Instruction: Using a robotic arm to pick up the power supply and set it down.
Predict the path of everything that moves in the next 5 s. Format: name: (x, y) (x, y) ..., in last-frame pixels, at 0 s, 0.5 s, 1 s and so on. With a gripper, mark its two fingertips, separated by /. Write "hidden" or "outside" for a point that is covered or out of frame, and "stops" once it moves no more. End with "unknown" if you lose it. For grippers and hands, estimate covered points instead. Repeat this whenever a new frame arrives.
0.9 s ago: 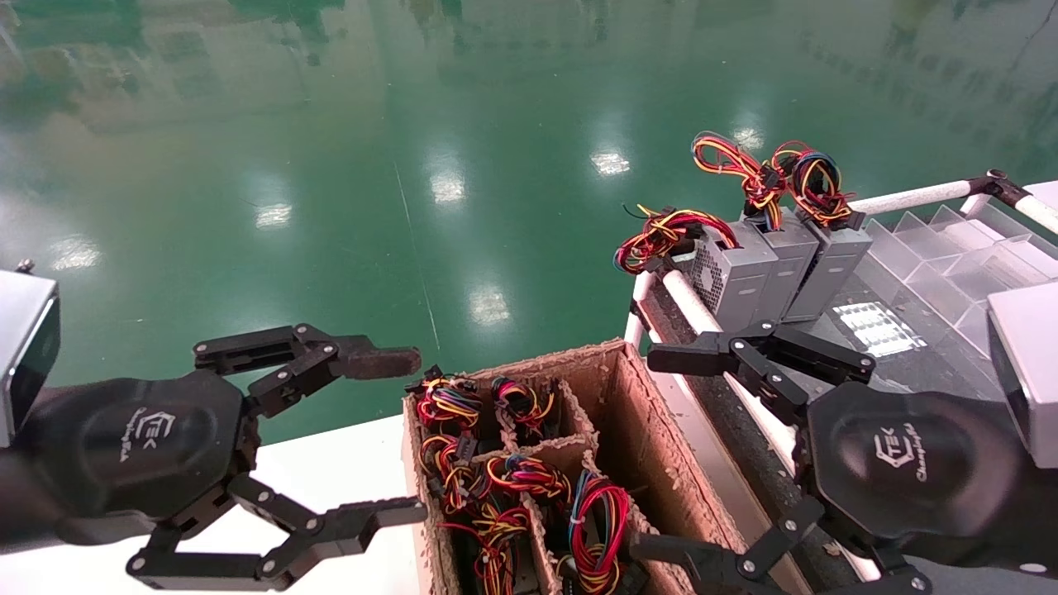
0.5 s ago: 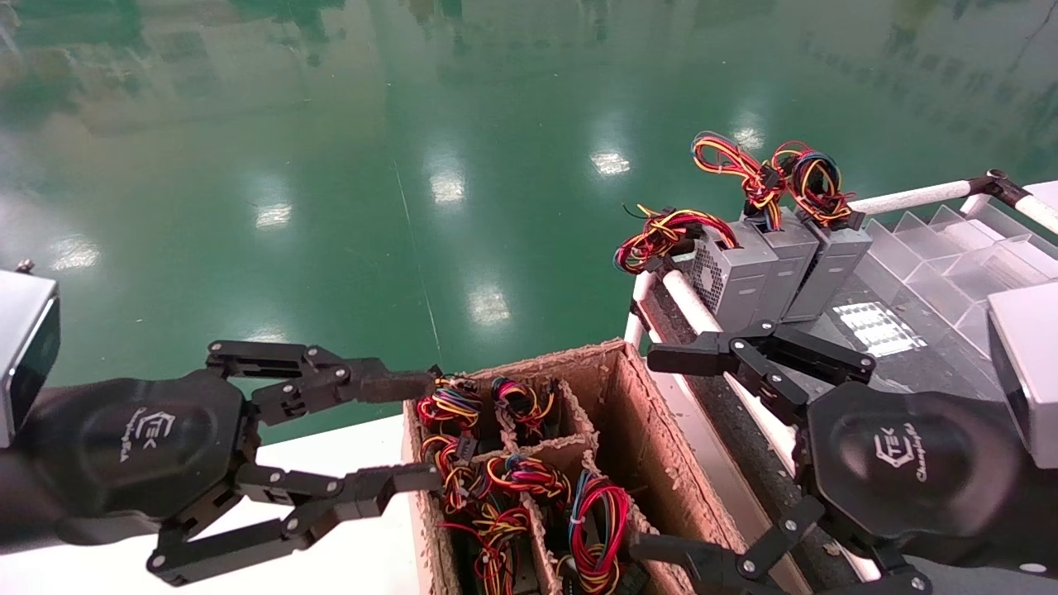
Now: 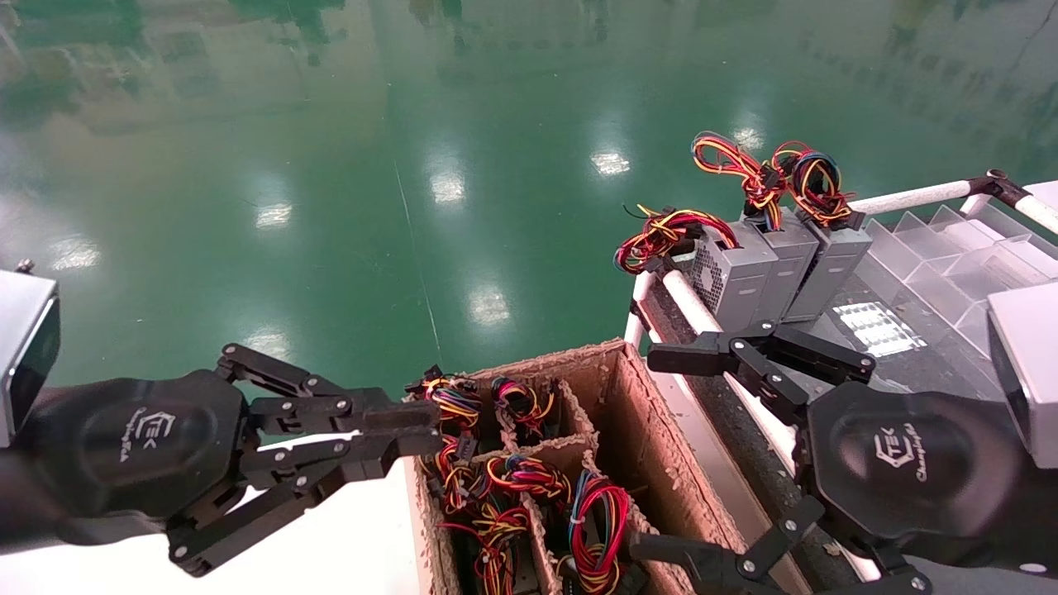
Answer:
gray power supply with colored cables: hidden hidden hidden hidden hidden hidden hidden hidden (577, 545) (805, 342) (898, 408)
robot's left gripper: (438, 452)/(438, 408) (440, 435)/(440, 423) (438, 448)/(438, 411) (428, 487)/(428, 379) (408, 524)/(413, 356) (401, 534)/(407, 350) stops
robot's right gripper: (638, 542)/(647, 392) (638, 541)/(647, 392) (613, 568)/(625, 441) outside/(533, 586) outside outside outside outside (591, 489)/(592, 473) (855, 264)/(857, 251) outside

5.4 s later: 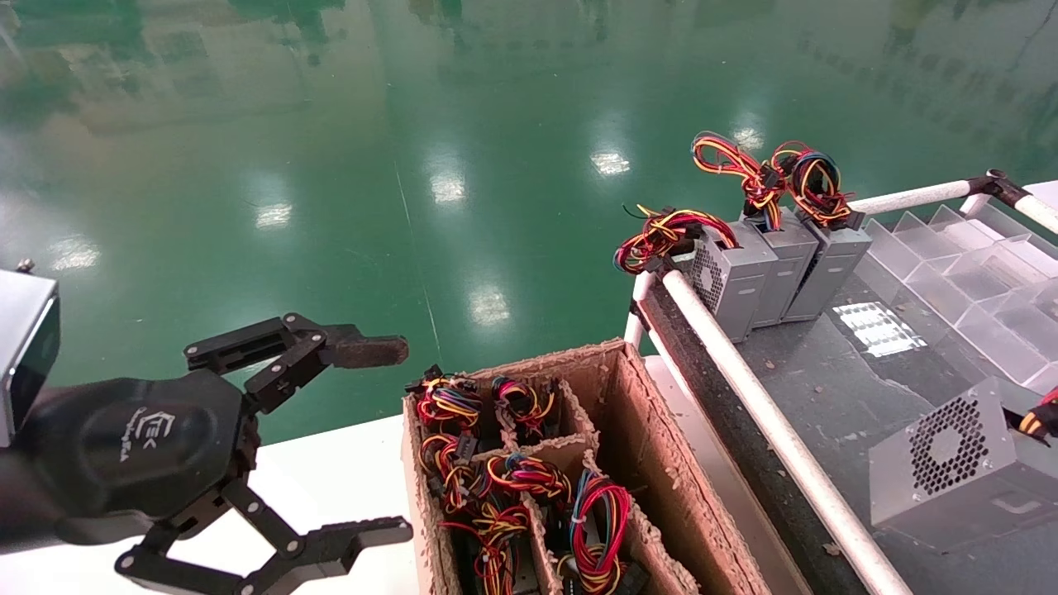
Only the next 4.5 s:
gray power supply with colored cables: (972, 461) (931, 416) (845, 344) (819, 326) (793, 308) (773, 300) (763, 305) (754, 311) stops
robot's right gripper: outside (1010, 322)/(1015, 313) (907, 240)/(913, 234) (840, 201)/(845, 197) (801, 204)/(805, 199) (779, 207)/(784, 203) (774, 226)/(783, 214) (803, 173)/(830, 139) (772, 219)/(807, 159) (731, 287)/(761, 208)

